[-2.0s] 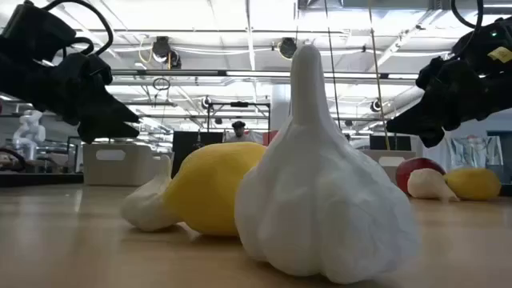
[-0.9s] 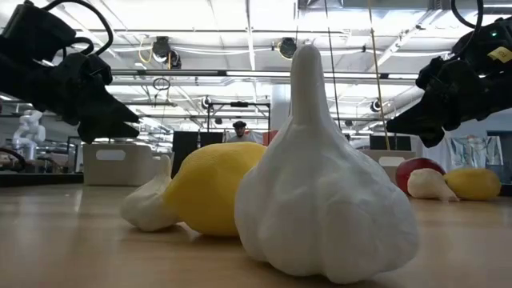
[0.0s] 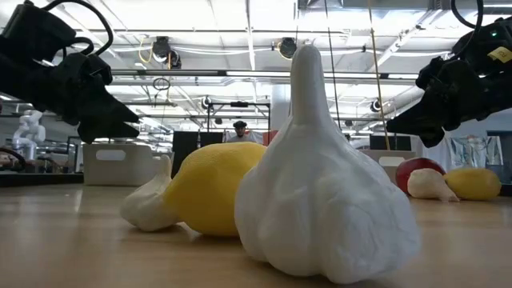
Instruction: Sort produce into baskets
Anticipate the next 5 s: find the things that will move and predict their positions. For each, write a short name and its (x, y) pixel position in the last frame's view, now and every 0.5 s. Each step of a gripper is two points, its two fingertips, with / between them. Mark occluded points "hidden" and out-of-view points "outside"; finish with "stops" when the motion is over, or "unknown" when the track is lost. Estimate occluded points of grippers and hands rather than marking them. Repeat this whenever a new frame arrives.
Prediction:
robot's left gripper: (138, 135)/(136, 121) (138, 135)/(136, 121) (139, 134)/(135, 122) (153, 93)/(152, 76) (165, 73)/(163, 59) (212, 65)/(206, 57) (248, 55)/(236, 47) (242, 108)/(233, 114) (237, 135)/(232, 142) (249, 114)/(243, 120) (238, 125)/(226, 130)
robot's right gripper: (388, 127)/(387, 130) (388, 127)/(387, 130) (388, 127)/(387, 130) (386, 120)/(385, 124) (378, 98)/(377, 102) (366, 57)/(364, 63) (336, 12)/(332, 20) (331, 52)/(327, 59) (310, 80)/(305, 90) (311, 77)/(302, 90) (308, 82)/(300, 93)

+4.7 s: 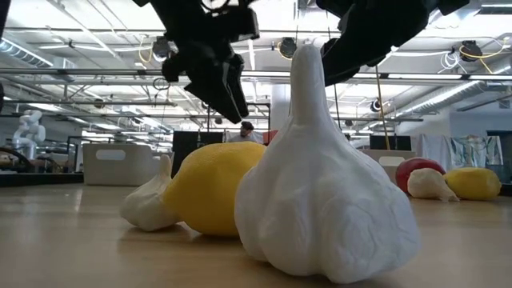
yellow lemon: hidden hidden hidden hidden hidden (170, 102) (147, 111) (133, 128) hidden hidden hidden
robot's left gripper: (246, 117)/(238, 123) (239, 128)/(226, 130) (240, 166)/(217, 171) (238, 186)/(212, 194) (211, 166)/(194, 169) (177, 111)/(174, 109) (151, 123)/(157, 124) (135, 134)/(143, 138) (135, 135)/(141, 140) (171, 130)/(170, 119) (214, 87)/(204, 70)
robot's right gripper: (311, 79)/(301, 90) (306, 84)/(299, 94) (309, 91)/(302, 100) (311, 94)/(304, 102) (311, 94)/(304, 102) (312, 95)/(304, 102) (307, 89)/(300, 98) (303, 92)/(298, 100) stops

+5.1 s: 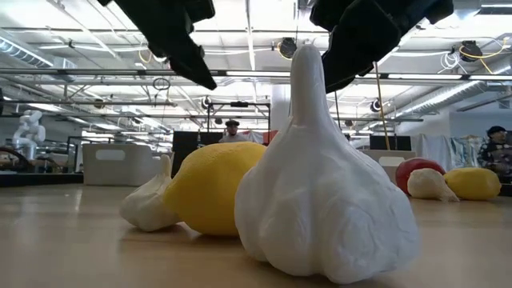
yellow lemon: (227, 189) (227, 189) (227, 189) (227, 189) (227, 189) (227, 189) (228, 188) (233, 187) (235, 186) (232, 166) (205, 121)
robot's left gripper: (216, 89)/(210, 78) (233, 74)/(213, 39) (251, 60)/(222, 8) (249, 75)/(222, 38) (249, 77)/(214, 40) (244, 97)/(206, 46) (256, 158)/(241, 146) (260, 187)/(248, 190) (263, 206)/(251, 220) (265, 203)/(254, 213) (204, 98)/(186, 99)
robot's right gripper: (302, 92)/(298, 100) (302, 92)/(299, 101) (302, 91)/(299, 101) (303, 86)/(306, 105) (343, 31)/(343, 80) outside/(341, 55) outside/(321, 34) outside/(320, 30) outside/(320, 30) outside/(321, 29) outside/(334, 22)

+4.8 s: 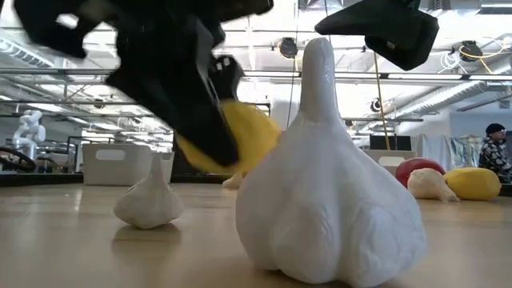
yellow lemon: (227, 138) (173, 95) (129, 67) (127, 97) (125, 127) hidden hidden hidden hidden hidden hidden
robot's left gripper: (246, 149)/(231, 153) (166, 51)/(157, 50) (128, 85)/(134, 86) (128, 126)/(136, 128) (124, 143)/(131, 146) (123, 144)/(132, 149) (131, 134)/(140, 138) (182, 93)/(190, 80) (205, 64)/(201, 41) (197, 66)/(200, 50) (198, 65)/(199, 52)
robot's right gripper: outside/(325, 26) outside/(342, 17) outside/(341, 18) outside/(335, 22) outside/(334, 28) outside/(334, 28) outside/(333, 29) outside/(337, 27) outside/(464, 53) outside outside

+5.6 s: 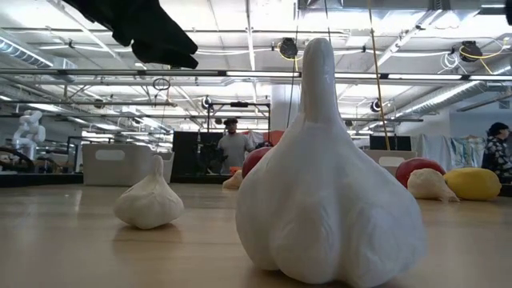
yellow lemon: hidden hidden hidden hidden hidden (417, 126) (268, 101) (206, 99) (172, 114) (146, 126) hidden
robot's left gripper: (198, 64)/(197, 48) (200, 74)/(199, 60) (201, 74)/(200, 60) (201, 75)/(200, 60) (198, 78)/(197, 69) (185, 82)/(193, 84) (170, 98)/(186, 106) (141, 87)/(159, 96) (119, 76)/(139, 87) stops
robot's right gripper: outside outside outside outside outside (383, 126)/(407, 139) (239, 79)/(251, 93) (187, 88)/(196, 101) (147, 105)/(159, 117) (133, 124)/(146, 135) (130, 129)/(148, 142)

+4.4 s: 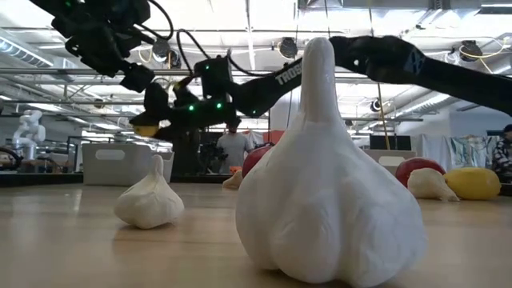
robot's left gripper: (116, 77)/(136, 88) (117, 76)/(137, 88) (119, 78)/(138, 90) (126, 83)/(144, 94) (147, 90)/(161, 96) (155, 74)/(163, 69) (157, 68)/(161, 59) (165, 69)/(170, 59) (167, 75)/(172, 67) stops
robot's right gripper: (134, 120)/(146, 132) (130, 129)/(147, 142) (133, 119)/(152, 135) (174, 125)/(195, 139) (250, 111)/(268, 115) (305, 106)/(319, 106) (427, 123)/(443, 111) (483, 161)/(462, 153) (483, 179)/(466, 172) (497, 201)/(480, 194) (509, 187)/(497, 185)

